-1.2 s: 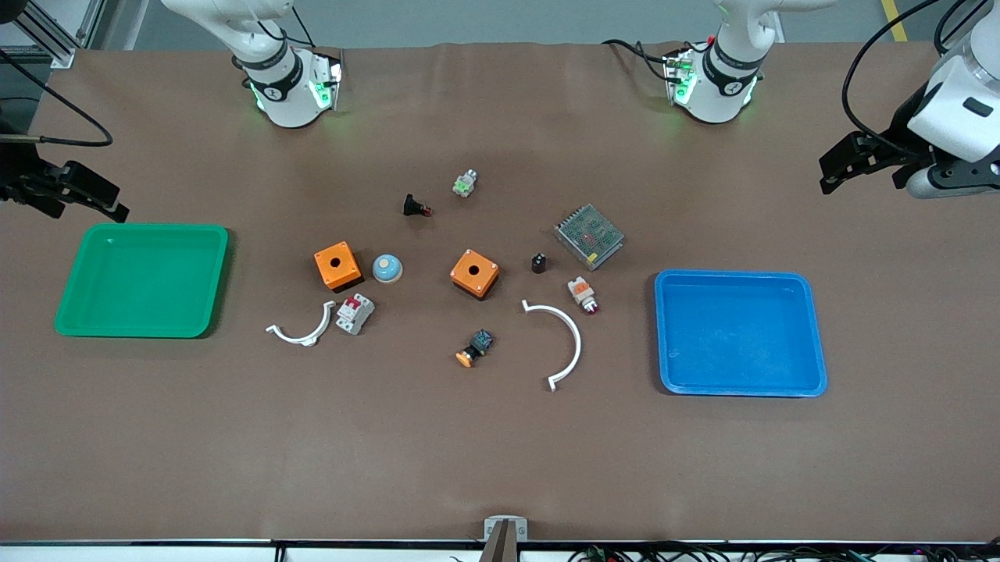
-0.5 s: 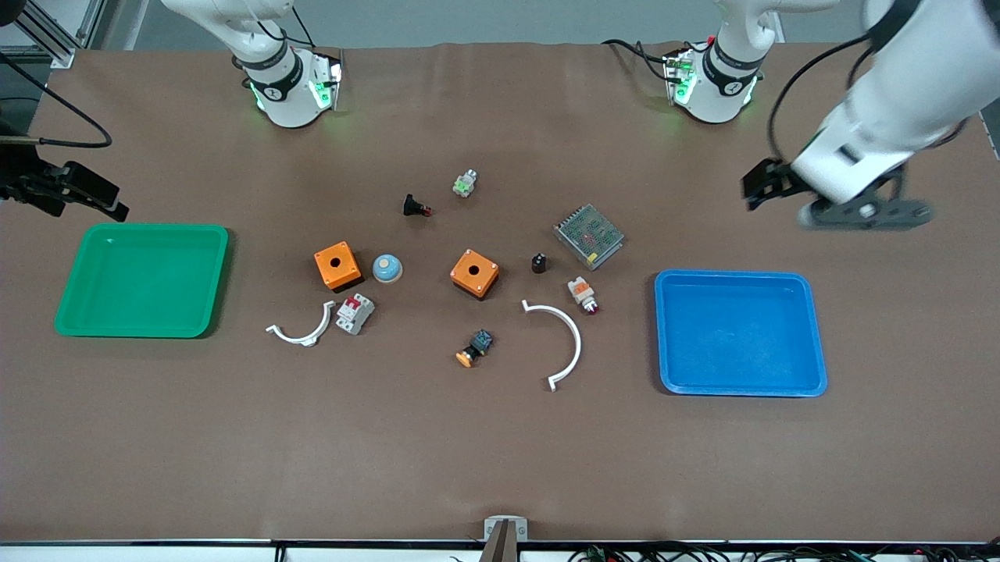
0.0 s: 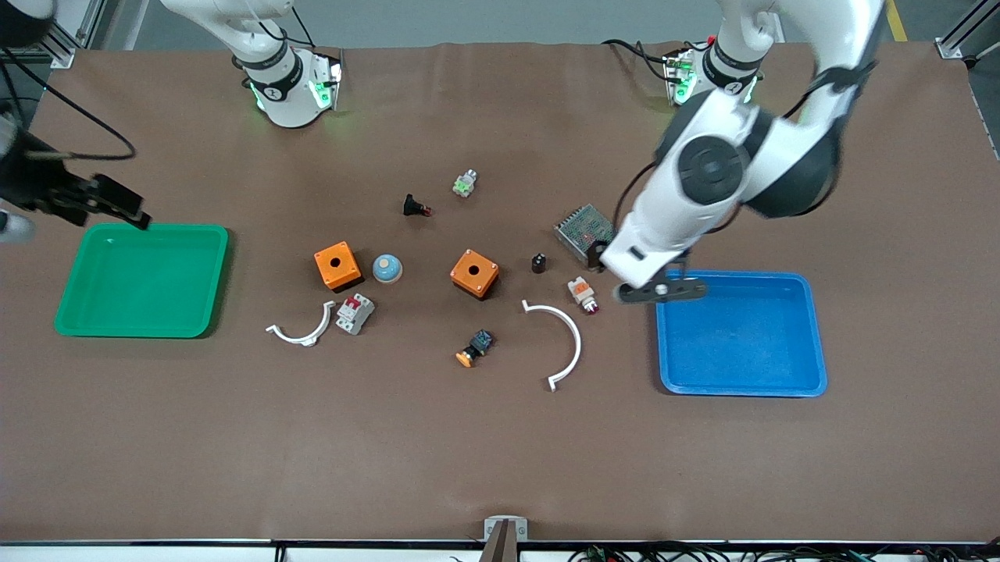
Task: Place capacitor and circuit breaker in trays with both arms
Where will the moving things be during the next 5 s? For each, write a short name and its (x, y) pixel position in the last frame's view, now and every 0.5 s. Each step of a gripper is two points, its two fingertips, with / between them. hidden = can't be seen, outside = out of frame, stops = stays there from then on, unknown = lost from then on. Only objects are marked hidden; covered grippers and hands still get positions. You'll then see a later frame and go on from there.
white and red circuit breaker: (355, 314) (355, 314) (355, 314) (355, 314) (306, 314) (214, 309) (159, 295) (166, 288) (171, 289) stops
small black capacitor: (539, 262) hidden hidden hidden hidden hidden (662, 319) (736, 336) (741, 331) (745, 326) (747, 325)
robot's left gripper: (601, 269)/(651, 266) (526, 278)/(561, 270) (525, 275)/(553, 267) (532, 270)/(552, 264) (531, 269)/(545, 265) (548, 290)/(562, 285) (676, 327)/(692, 321) (737, 335)/(751, 329) (741, 332)/(756, 325) (767, 351)/(809, 338) (873, 301)/(938, 287)
robot's right gripper: (88, 221)/(145, 224) (251, 281)/(296, 295) (327, 295)/(363, 314) (357, 299)/(381, 311) (343, 302)/(358, 309) (208, 289)/(226, 293) (159, 280)/(176, 279) (170, 275)/(187, 274) (151, 280)/(188, 275) (114, 267)/(155, 263) (70, 241)/(117, 237)

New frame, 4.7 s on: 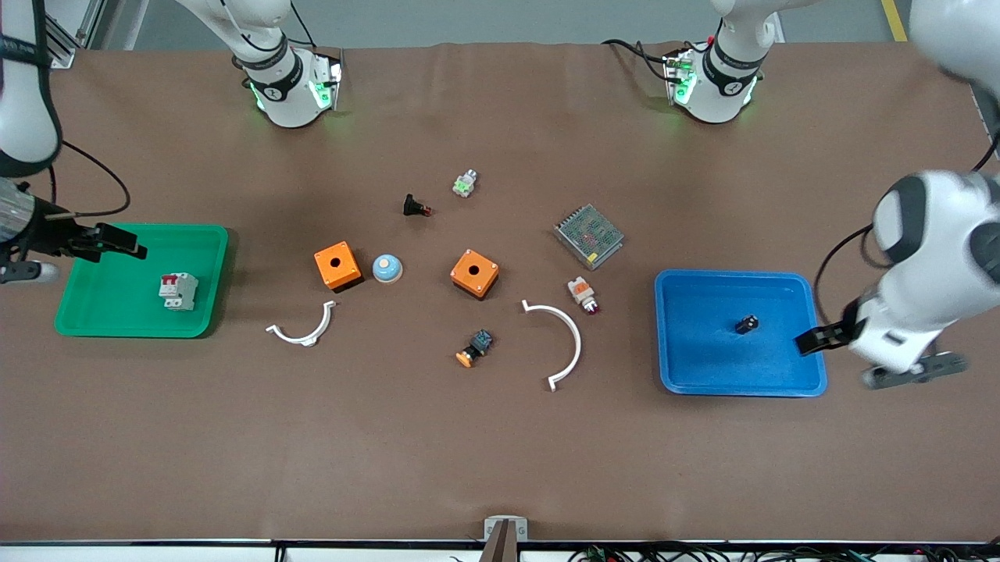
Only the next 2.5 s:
robot's left gripper: (804, 352)/(855, 340) (877, 276)/(944, 261) (859, 213)/(929, 205) (845, 195)/(913, 189) (823, 192)/(890, 188) (825, 193)/(892, 189)
robot's right gripper: (104, 258)/(146, 255) (57, 233)/(106, 228) (69, 207)/(122, 211) stops

